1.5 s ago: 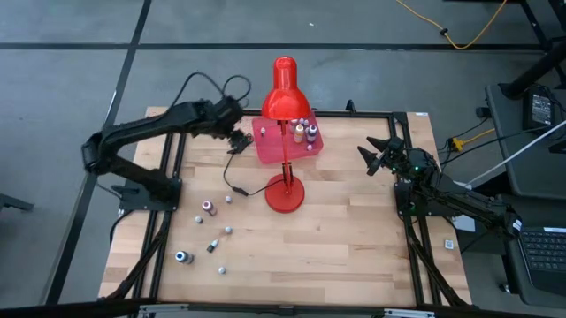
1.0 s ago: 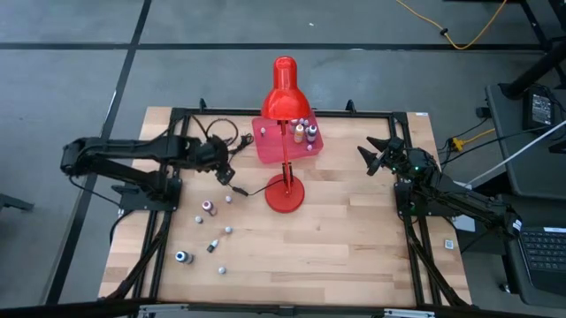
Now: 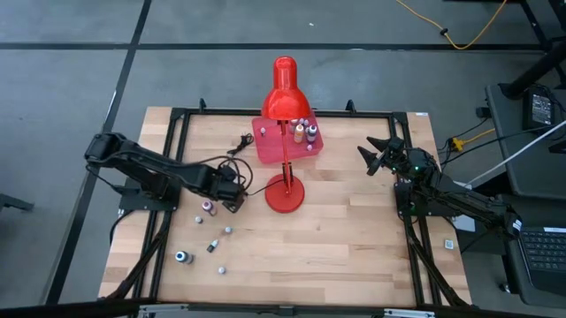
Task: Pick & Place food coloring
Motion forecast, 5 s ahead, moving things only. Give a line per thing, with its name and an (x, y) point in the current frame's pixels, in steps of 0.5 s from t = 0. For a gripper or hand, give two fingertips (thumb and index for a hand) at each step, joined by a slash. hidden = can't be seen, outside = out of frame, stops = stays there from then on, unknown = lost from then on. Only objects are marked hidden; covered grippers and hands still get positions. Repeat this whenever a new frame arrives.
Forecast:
human hand: outside outside outside outside outside outside outside (214, 316)/(235, 306) (218, 316)/(244, 305) (219, 316)/(250, 303) (212, 316)/(249, 302)
robot's left gripper: (221, 188)/(232, 197) (227, 196)/(237, 204) (227, 196)/(235, 201) (229, 200)/(232, 201) (219, 168)/(221, 170) (216, 134)/(218, 136) (238, 124)/(239, 127) (257, 126)/(257, 128) (260, 132)/(261, 135) stops

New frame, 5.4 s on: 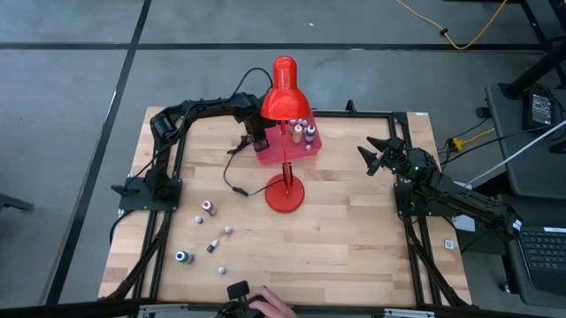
robot's left gripper: (260, 137)/(261, 139) (261, 131)/(264, 138) (248, 126)/(254, 135) (222, 146)/(230, 154) (211, 156)/(220, 164) (215, 171)/(222, 181) (241, 207)/(242, 220) (233, 215)/(233, 229) (231, 223)/(228, 236) stops

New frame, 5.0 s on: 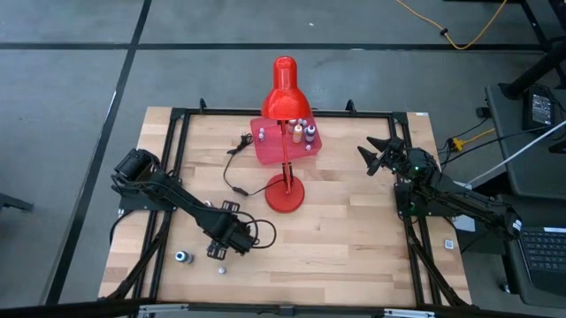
human hand: outside outside outside outside outside outside (228, 316)/(250, 314) (233, 312)/(259, 314) (237, 309)/(268, 313) (235, 306)/(272, 308) (225, 307)/(257, 307)
robot's left gripper: (230, 225)/(226, 236) (230, 226)/(229, 230) (231, 223)/(230, 226) (238, 188)/(238, 191) (240, 139)/(242, 140) (256, 117)/(258, 118) (261, 123)/(263, 126) (267, 126)/(268, 129) (267, 137)/(267, 139) (265, 135)/(266, 142) (262, 125)/(265, 134)

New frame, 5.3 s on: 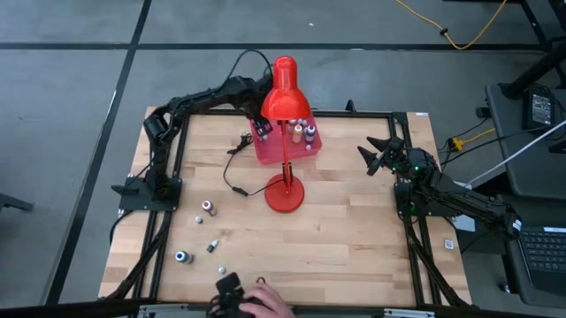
human hand: (215, 309)/(240, 306) (172, 316)/(189, 313) outside outside outside outside outside outside outside outside outside
robot's left gripper: (257, 116)/(262, 125) (225, 100)/(234, 106) (194, 131)/(203, 138) (182, 167)/(190, 174) (182, 189)/(188, 197) (186, 202)/(192, 211) (193, 209)/(198, 219) (196, 212)/(200, 222) stops

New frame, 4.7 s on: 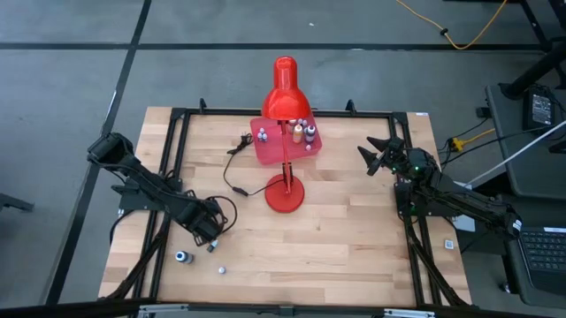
human hand: outside outside outside outside outside outside (228, 316)/(249, 306) (232, 316)/(254, 305) (237, 316)/(261, 304) (243, 316)/(268, 303) outside
robot's left gripper: (198, 215)/(202, 225) (200, 217)/(202, 223) (200, 220)/(201, 223) (199, 206)/(201, 209) (218, 162)/(219, 165) (239, 134)/(240, 137) (253, 130)/(255, 131) (256, 134)/(258, 136) (258, 140)/(260, 142) stops

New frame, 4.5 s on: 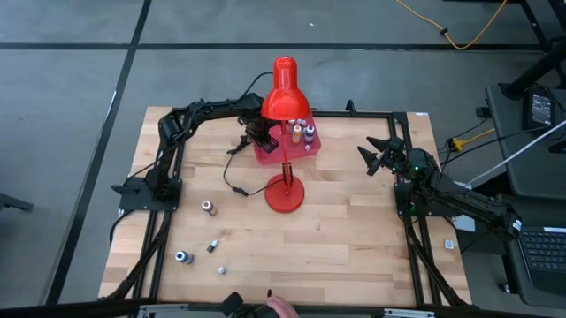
robot's left gripper: (258, 141)/(261, 144) (258, 138)/(262, 143) (251, 128)/(256, 134) (222, 145)/(227, 152) (222, 191)/(227, 199) (240, 230)/(246, 237) (233, 254)/(241, 258) (217, 265)/(226, 268) (217, 268)/(225, 272) (219, 267)/(226, 271) (224, 267)/(227, 269)

